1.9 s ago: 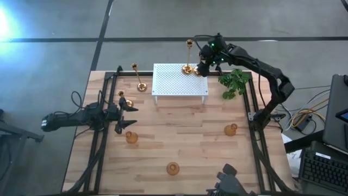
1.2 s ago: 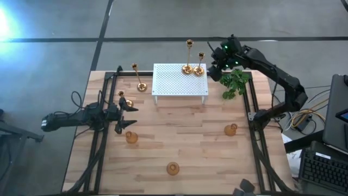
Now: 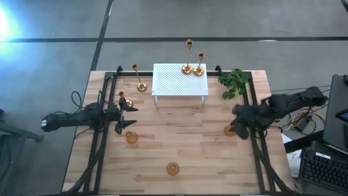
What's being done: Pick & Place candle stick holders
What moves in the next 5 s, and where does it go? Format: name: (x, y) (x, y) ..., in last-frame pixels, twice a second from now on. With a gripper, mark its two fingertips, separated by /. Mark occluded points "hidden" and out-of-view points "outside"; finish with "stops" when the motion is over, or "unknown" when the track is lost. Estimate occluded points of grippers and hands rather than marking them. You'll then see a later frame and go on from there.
amber glass candle holder: (231, 130) (231, 130) (231, 130) (231, 130) (230, 130) (228, 127) (228, 125) (228, 123) (227, 122) (227, 119) (226, 113)
robot's right gripper: (229, 131)/(230, 126) (234, 140)/(237, 136) (234, 142)/(237, 139) (229, 142)/(234, 138) (227, 138)/(233, 134) (224, 133)/(230, 129) (224, 129)/(232, 124) (224, 124)/(231, 120) (223, 120)/(229, 118) (226, 117)/(229, 116) (226, 110)/(229, 108)

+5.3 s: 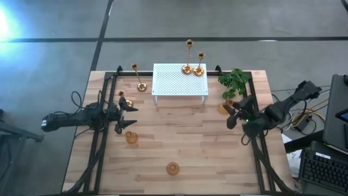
amber glass candle holder: (225, 107) (215, 97) (202, 88) (192, 83) (188, 80) stops
robot's right gripper: (224, 105)/(226, 102) (213, 95)/(215, 92) (199, 87)/(201, 84) (188, 79)/(190, 76) (185, 77)/(187, 74) (186, 75)/(188, 73) stops

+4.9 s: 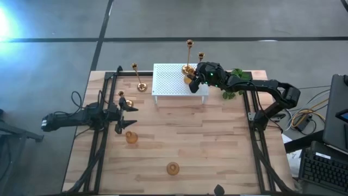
amber glass candle holder: (173, 168) (173, 168) (173, 168) (173, 168) (173, 168) (173, 168) (173, 168) (173, 168) (173, 171) (172, 171) (181, 160)
robot's right gripper: (187, 75)/(190, 73) (186, 77)/(190, 72) (185, 77)/(191, 71) (190, 78)/(195, 71) (199, 103)/(201, 96) (205, 144)/(205, 135) (192, 162)/(192, 154) (182, 170)/(181, 162) (170, 178)/(168, 167) (166, 176)/(165, 171) (172, 166)/(172, 161)

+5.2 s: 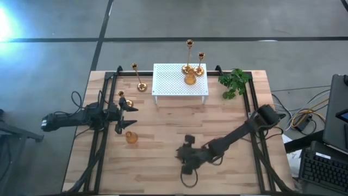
amber glass candle holder: (184, 155) (187, 120) (183, 99) hidden hidden hidden hidden hidden hidden hidden hidden
robot's right gripper: (175, 156)/(175, 151) (182, 114)/(185, 111) (182, 92)/(186, 90) (176, 83)/(181, 82) (176, 78)/(180, 77) stops

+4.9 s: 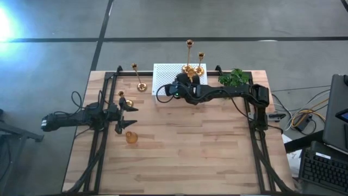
robot's right gripper: (176, 79)/(179, 78) (175, 80)/(180, 78) (173, 81)/(181, 78) (173, 81)/(181, 79) (173, 84)/(181, 81) (180, 86)/(189, 83) (176, 100)/(182, 95) (188, 148)/(190, 139) (200, 159)/(200, 153) (205, 133)/(205, 133) (212, 125)/(212, 125)

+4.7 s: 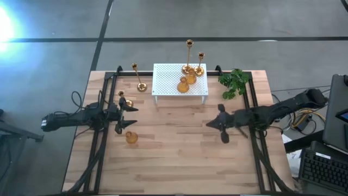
robot's left gripper: (139, 110)/(138, 121) (139, 110)/(138, 121) (139, 110)/(138, 121) (139, 110)/(138, 121) (138, 109)/(138, 119) (133, 101)/(133, 112) (127, 91)/(130, 100) (103, 71)/(114, 73) (110, 62)/(118, 65) (117, 66)/(123, 70) (123, 58)/(130, 61)
robot's right gripper: (206, 126)/(206, 126) (215, 125)/(215, 125) (219, 124)/(219, 124) stops

